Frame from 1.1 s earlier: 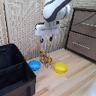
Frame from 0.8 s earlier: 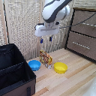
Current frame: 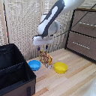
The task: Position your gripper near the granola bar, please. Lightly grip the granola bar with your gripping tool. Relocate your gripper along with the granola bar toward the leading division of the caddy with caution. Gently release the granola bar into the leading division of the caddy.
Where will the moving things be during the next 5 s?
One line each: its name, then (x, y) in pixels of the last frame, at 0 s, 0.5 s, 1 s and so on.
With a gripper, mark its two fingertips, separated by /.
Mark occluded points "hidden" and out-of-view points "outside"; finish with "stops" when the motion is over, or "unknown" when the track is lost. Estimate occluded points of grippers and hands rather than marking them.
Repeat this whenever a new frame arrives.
yellow granola bar box: (46, 59) (46, 59) (46, 59) (46, 58) (45, 58) (45, 52) (45, 40) (45, 28) (43, 23) (38, 27) (33, 33)
gripper: (47, 48)/(40, 50) (48, 54)/(41, 55) (49, 55)/(42, 57) (48, 56)/(43, 57) (46, 56)/(44, 56) (46, 50)/(43, 51) (45, 39)/(42, 39) (47, 25)/(44, 25) (46, 21)/(43, 21) (44, 22)/(41, 22) (43, 23)/(40, 24)

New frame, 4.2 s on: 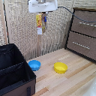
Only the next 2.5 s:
yellow granola bar box: (42, 24) (36, 30) (31, 36) (26, 42) (16, 54) (10, 61)
gripper: (44, 22)/(41, 22) (44, 22)/(41, 22) (41, 26)/(37, 27) (32, 36)/(29, 37) (22, 47)/(19, 47) (16, 54)/(13, 54)

